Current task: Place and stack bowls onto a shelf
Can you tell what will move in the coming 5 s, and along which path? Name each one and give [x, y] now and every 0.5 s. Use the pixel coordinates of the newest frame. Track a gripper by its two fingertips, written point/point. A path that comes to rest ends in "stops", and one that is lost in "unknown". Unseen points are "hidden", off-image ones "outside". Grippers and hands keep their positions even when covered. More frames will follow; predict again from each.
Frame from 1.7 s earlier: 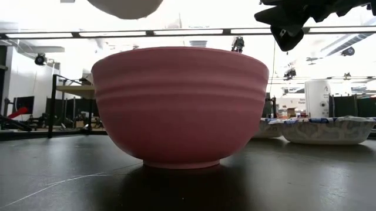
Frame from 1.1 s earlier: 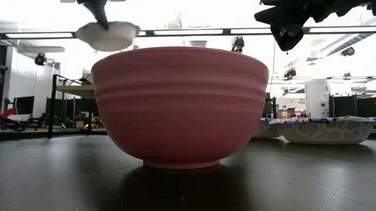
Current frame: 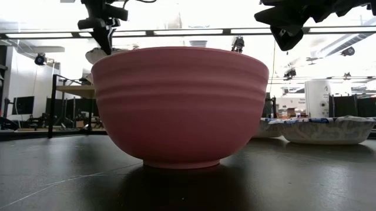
patterned paper bowl: [112, 59] [112, 62] [112, 65] [113, 69] [113, 69] [114, 72] [115, 75] stops
left gripper: [109, 56]/[111, 53] [108, 54]/[110, 52] [108, 48]/[111, 47] [114, 36]/[116, 34] [119, 51]/[121, 50] [114, 34]/[116, 32] [109, 17]/[111, 15] [105, 6]/[108, 3] [105, 2]/[107, 0] outside outside
right gripper: [254, 16]/[260, 1] [254, 16]/[260, 1] [254, 16]/[260, 2] [254, 16]/[260, 2] [254, 17]/[259, 2] [251, 20]/[255, 5] [248, 23]/[250, 8] [246, 39]/[246, 26] [246, 74]/[242, 69] [253, 111]/[243, 108] [250, 119]/[247, 117]

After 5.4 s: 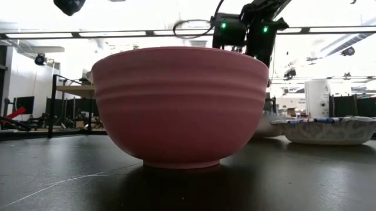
patterned paper bowl: [256, 123] [213, 88] [170, 53] [127, 18] [121, 33] [116, 48] [113, 54] [111, 60] [111, 64] [112, 67] [113, 68]
right gripper: [250, 111]/[247, 109] [210, 74]/[209, 73] [171, 38]/[171, 36] [132, 2]/[133, 0] [123, 24]/[125, 21] [113, 46]/[116, 43] [111, 37]/[113, 35] [109, 29]/[110, 26] [111, 42]/[113, 40] [114, 57]/[117, 55] [116, 59]/[119, 57]

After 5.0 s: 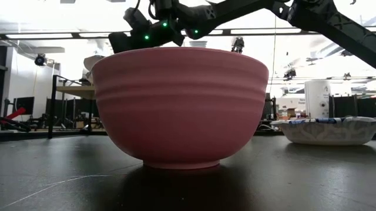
patterned paper bowl: [113, 68] [113, 68] [113, 68] [113, 68] [113, 68] [114, 71] [115, 74] stops
left gripper: outside outside outside outside [106, 57]/[109, 56] [112, 37]/[115, 35] [120, 11]/[122, 10] outside [162, 29]/[159, 13] [155, 44]/[154, 32] [144, 69]/[147, 63]
right gripper: [116, 59]/[119, 57] outside outside outside outside outside [228, 6]/[229, 1] outside outside outside outside

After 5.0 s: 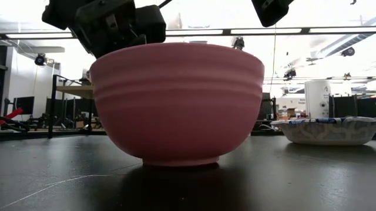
pink plastic bowl: [177, 103] [152, 85] [159, 0] [157, 20] [160, 45] [163, 56] [166, 63] stops
left gripper: [144, 69]/[147, 63] [130, 53]/[134, 47] outside [146, 15]/[149, 13] [150, 37]/[152, 34] [155, 47]/[158, 45] [160, 53]/[163, 52] [150, 41]/[152, 38] [140, 29]/[142, 24] [130, 17]/[132, 12] [118, 11]/[120, 6]
right gripper: outside outside outside outside outside outside outside outside outside [170, 39]/[172, 37] [165, 48]/[167, 46]

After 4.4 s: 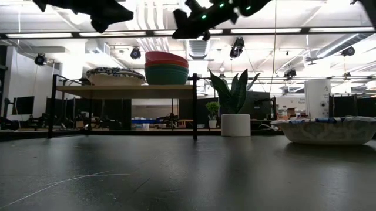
patterned paper bowl: [328, 131] [328, 131] [328, 131] [328, 131] [328, 131] [328, 131] [328, 131] [328, 131] [328, 131] [328, 131] [289, 111]
left gripper: [132, 19]/[134, 13] [120, 12]/[122, 8] [108, 5]/[110, 2] [107, 5]/[110, 2] [107, 5]/[110, 2] [108, 15]/[109, 11] [111, 17]/[109, 11] outside outside outside outside
right gripper: [172, 38]/[173, 35] [166, 46]/[168, 44] [160, 55]/[163, 53] [145, 50]/[146, 47] [137, 57]/[139, 55] [149, 32]/[150, 29] [185, 18]/[184, 14] [223, 39]/[224, 35] [254, 78]/[257, 75] [284, 117]/[291, 115] [259, 96]/[265, 93]

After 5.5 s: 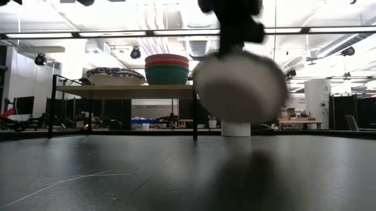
patterned paper bowl: [240, 87] [142, 5] [136, 3] [126, 17] [119, 36] [113, 55] [111, 63] [111, 63] [112, 67] [113, 73] [113, 73]
left gripper: outside outside outside outside outside outside outside [116, 28]/[117, 25] [122, 52]/[124, 49] [125, 61]/[126, 59] [130, 29]/[132, 25]
right gripper: [220, 59]/[224, 56] outside outside [125, 9]/[126, 7] [120, 16]/[122, 14] [114, 24]/[116, 22] [112, 27]/[114, 19] outside outside outside outside

